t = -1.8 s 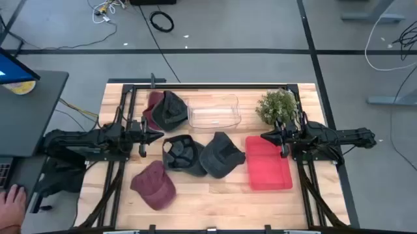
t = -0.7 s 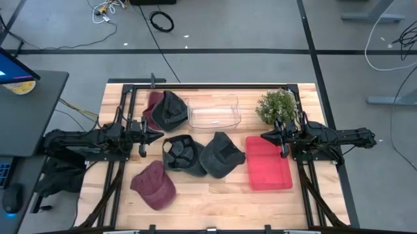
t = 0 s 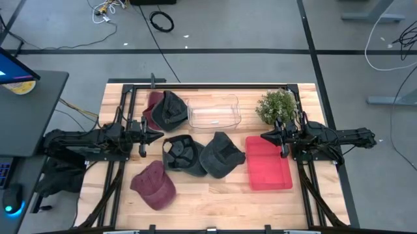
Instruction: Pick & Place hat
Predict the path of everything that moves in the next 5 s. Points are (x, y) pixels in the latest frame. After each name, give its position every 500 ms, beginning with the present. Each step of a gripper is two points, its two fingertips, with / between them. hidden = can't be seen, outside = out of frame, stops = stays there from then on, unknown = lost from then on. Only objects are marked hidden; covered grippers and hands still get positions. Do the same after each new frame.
robot's left gripper: (164, 135)/(164, 135) (164, 135)/(164, 135) (164, 134)/(164, 134) (148, 113)/(148, 113) (139, 90)/(139, 90) (144, 80)/(144, 80) (150, 107)/(151, 110) (148, 140)/(155, 147) (143, 158)/(150, 168) (143, 166)/(149, 176) (144, 170)/(149, 180)
robot's right gripper: (261, 136)/(261, 136) (261, 136)/(261, 136) (261, 136)/(261, 135) (280, 109)/(280, 108) (285, 88)/(285, 87) (282, 72)/(282, 71) (261, 97)/(261, 94) (257, 102)/(259, 96) (254, 108)/(255, 102) (251, 111)/(252, 105) (249, 112)/(250, 105)

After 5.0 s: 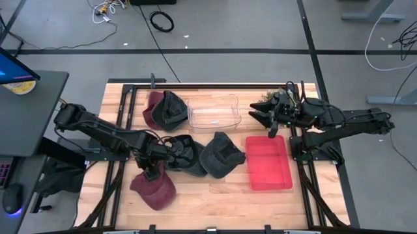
maroon baseball cap: (154, 185) (152, 186) (160, 164) (169, 138) (179, 127) (188, 122) (195, 126) (198, 129) (198, 130) (202, 128) (206, 125)
robot's left gripper: (144, 170)/(149, 180) (142, 182)/(142, 182) (155, 163)/(155, 163) (163, 138)/(163, 138) (175, 122)/(175, 122) (183, 119)/(183, 119) (191, 121)/(191, 121) (196, 121)/(196, 121) (196, 121)/(196, 121) (197, 122)/(197, 122) (200, 124)/(200, 124)
robot's right gripper: (249, 112)/(250, 105) (249, 112)/(250, 105) (249, 111)/(250, 104) (249, 111)/(250, 104) (249, 109)/(250, 103) (239, 112)/(237, 108) (227, 115)/(221, 113) (224, 118)/(217, 119) (223, 120)/(217, 123) (227, 117)/(220, 121) (223, 117)/(222, 117)

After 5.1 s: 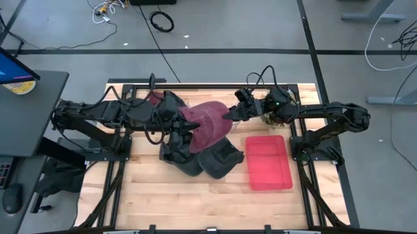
maroon baseball cap: (207, 124) (214, 116) (229, 122) (247, 137) (258, 146) (267, 155) (274, 163) (275, 172) (275, 178) (272, 180) (268, 177)
robot's left gripper: (200, 123)/(200, 124) (198, 124)/(200, 135) (185, 120)/(190, 132) (179, 117)/(182, 128) (174, 117)/(177, 128) (174, 117)/(177, 128) (172, 112)/(177, 121) stops
robot's right gripper: (223, 117)/(223, 117) (228, 109)/(228, 109) (248, 114)/(248, 114) (271, 138)/(271, 138) (277, 136)/(277, 136) (286, 146)/(286, 146) (291, 156)/(291, 155) (281, 169)/(281, 169) (280, 174)/(280, 174) (274, 171)/(274, 171) (271, 170)/(270, 167)

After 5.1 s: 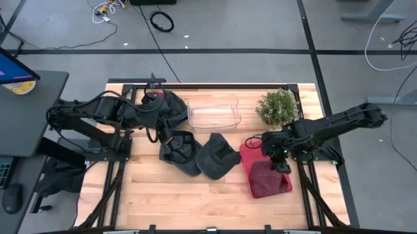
dark gray baseball cap: (170, 111) (170, 111) (170, 111) (170, 111) (170, 111) (170, 111) (169, 110) (168, 107) (173, 88) (186, 78) (191, 88)
robot's left gripper: (173, 110)/(178, 120) (173, 110)/(178, 119) (169, 104)/(175, 112) (159, 90)/(168, 95) (158, 91)/(171, 96) (160, 94)/(171, 102) (163, 98)/(168, 103) (160, 97)/(160, 98) (161, 82)/(161, 83) (173, 73)/(173, 74) (178, 80)/(178, 81)
robot's right gripper: (272, 170)/(271, 166) (264, 158)/(263, 152) (253, 146)/(253, 145) (238, 139)/(238, 134) (230, 143)/(231, 134) (225, 144)/(226, 135) (224, 138)/(225, 131) (224, 138)/(225, 131) (224, 135)/(225, 129) (224, 127)/(226, 122) (222, 124)/(221, 123)

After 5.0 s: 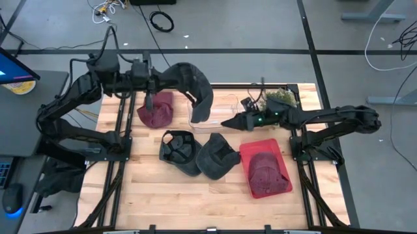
dark gray baseball cap: (191, 88) (202, 93) (212, 97) (215, 103) (218, 99) (219, 96) (218, 97) (214, 102) (210, 110) (210, 114) (215, 117)
robot's left gripper: (178, 80)/(178, 81) (185, 80)/(185, 81) (203, 82)/(203, 83) (203, 82)/(203, 85) (197, 79)/(198, 85) (175, 75)/(177, 83) (176, 78)/(179, 85) (177, 81)/(179, 89) (176, 82)/(179, 90) (181, 84)/(184, 92) (186, 87)/(189, 94)
robot's right gripper: (222, 124)/(221, 123) (237, 99)/(229, 103) (234, 95)/(221, 101) (230, 98)/(228, 98) (230, 96)/(230, 96) (230, 96)/(230, 96) (227, 91)/(227, 91) (220, 99)/(221, 99) (216, 109)/(216, 108) (215, 114)/(215, 113) (216, 113)/(217, 113)

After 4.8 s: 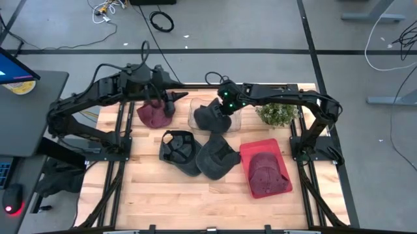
dark gray baseball cap: (212, 117) (218, 117) (226, 115) (230, 114) stops
clear plastic container: (214, 116) (215, 117) (222, 115) stops
robot's left gripper: (185, 86)/(188, 93) (186, 87)/(189, 94) (186, 87)/(188, 94) (186, 87)/(188, 94) (179, 95)/(182, 102) (166, 116)/(169, 121) (167, 134)/(169, 145) (169, 148)/(169, 162) (168, 147)/(172, 160) (154, 156)/(162, 167) (154, 156)/(162, 165)
robot's right gripper: (216, 114)/(216, 114) (221, 112)/(221, 112) (229, 112)/(230, 111) (234, 111)/(240, 107) (242, 99)/(247, 96) (244, 111)/(245, 110) (241, 112)/(242, 111) stops

